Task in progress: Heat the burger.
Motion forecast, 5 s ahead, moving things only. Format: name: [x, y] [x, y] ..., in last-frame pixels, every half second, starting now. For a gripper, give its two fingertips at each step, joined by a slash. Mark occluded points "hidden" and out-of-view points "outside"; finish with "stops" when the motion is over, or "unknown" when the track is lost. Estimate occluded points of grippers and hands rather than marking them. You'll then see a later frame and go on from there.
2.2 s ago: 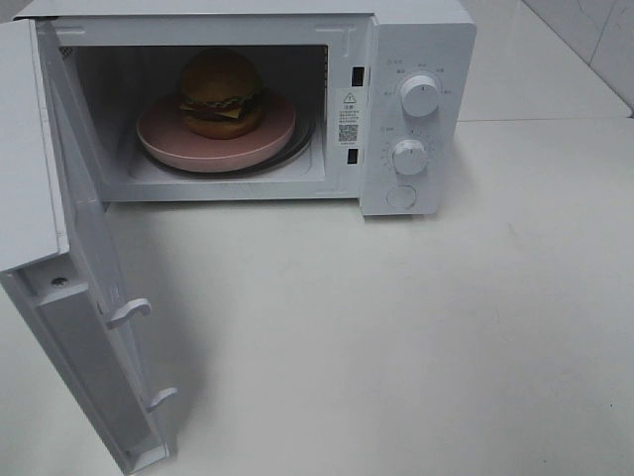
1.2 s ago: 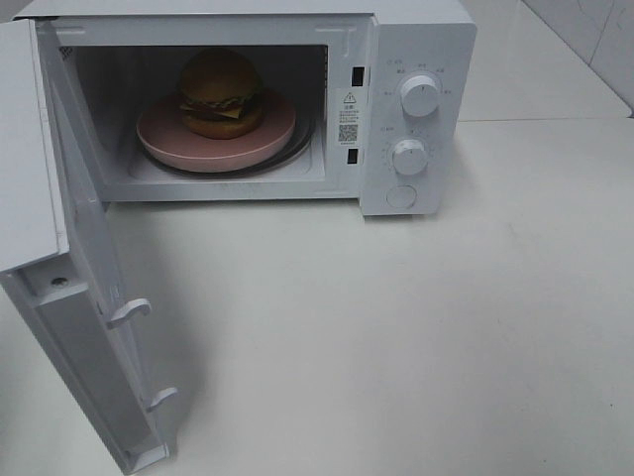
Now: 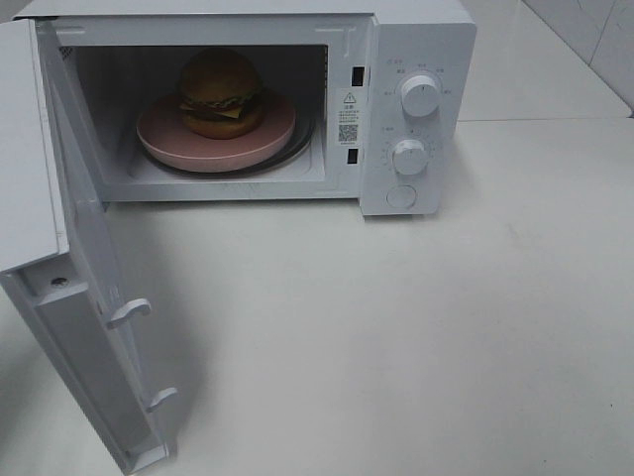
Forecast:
white microwave door: [69, 228] [102, 218] [169, 178] [193, 148] [201, 127] [202, 124] stops
left gripper: outside [63, 197]/[69, 210] [119, 159]/[124, 172] [189, 133]/[194, 145] [253, 113]/[259, 124] [297, 99]/[304, 109] [321, 92]/[328, 100] [314, 92]/[322, 101] [304, 94]/[315, 102] [231, 153]/[279, 173] [151, 225]/[240, 258]

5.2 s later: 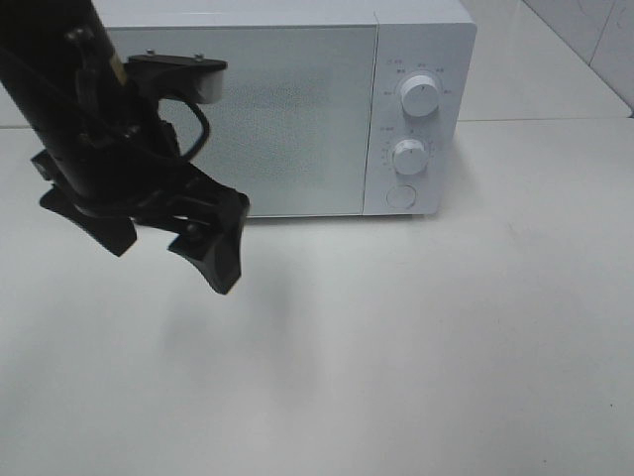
left gripper: [119, 254]/[224, 292] [0, 248]/[69, 275] outside outside outside outside outside outside outside outside outside

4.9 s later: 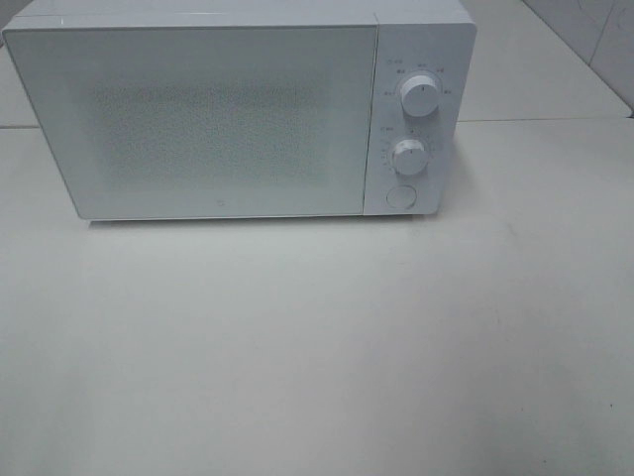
right gripper: outside outside outside outside outside [608, 149]/[632, 154] [541, 166]/[606, 170] [484, 178]/[571, 182] [440, 181]/[519, 184] [398, 169]/[466, 170] [378, 151]/[441, 152]

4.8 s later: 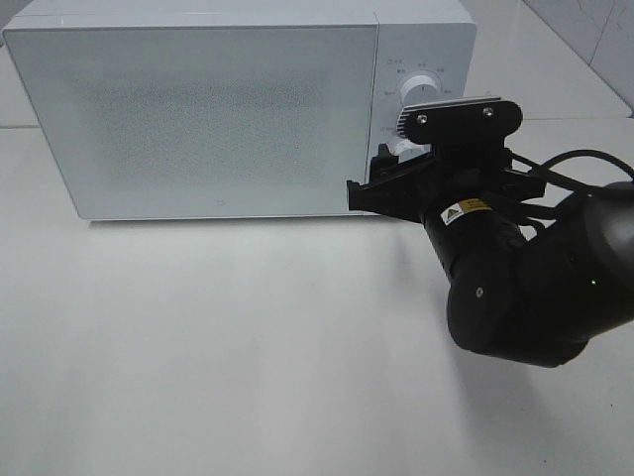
right gripper: [382, 151]/[446, 152] [372, 151]/[434, 152] [373, 150]/[433, 152] [377, 150]/[433, 152] [382, 150]/[432, 152] [388, 152]/[428, 154] [394, 151]/[425, 158] [397, 147]/[421, 165] [405, 141]/[413, 172] [412, 140]/[406, 174] [412, 140]/[406, 174]

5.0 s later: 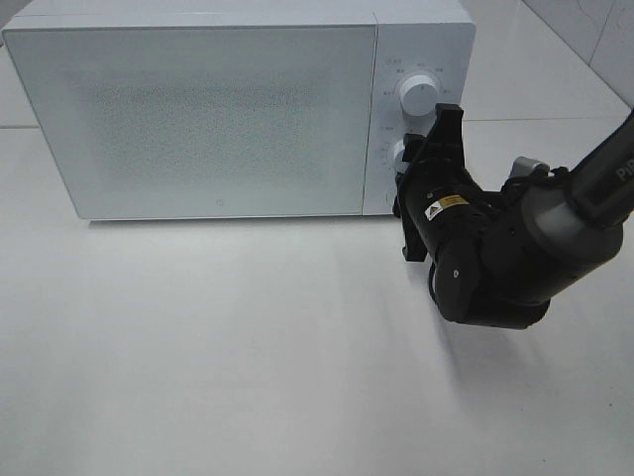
right gripper: [412, 140]/[406, 174] [412, 138]/[405, 175] [410, 134]/[403, 180] [408, 134]/[403, 195] [396, 166]/[402, 225] [388, 186]/[383, 246] [397, 205]/[423, 248] [462, 274]/[507, 198] outside outside outside

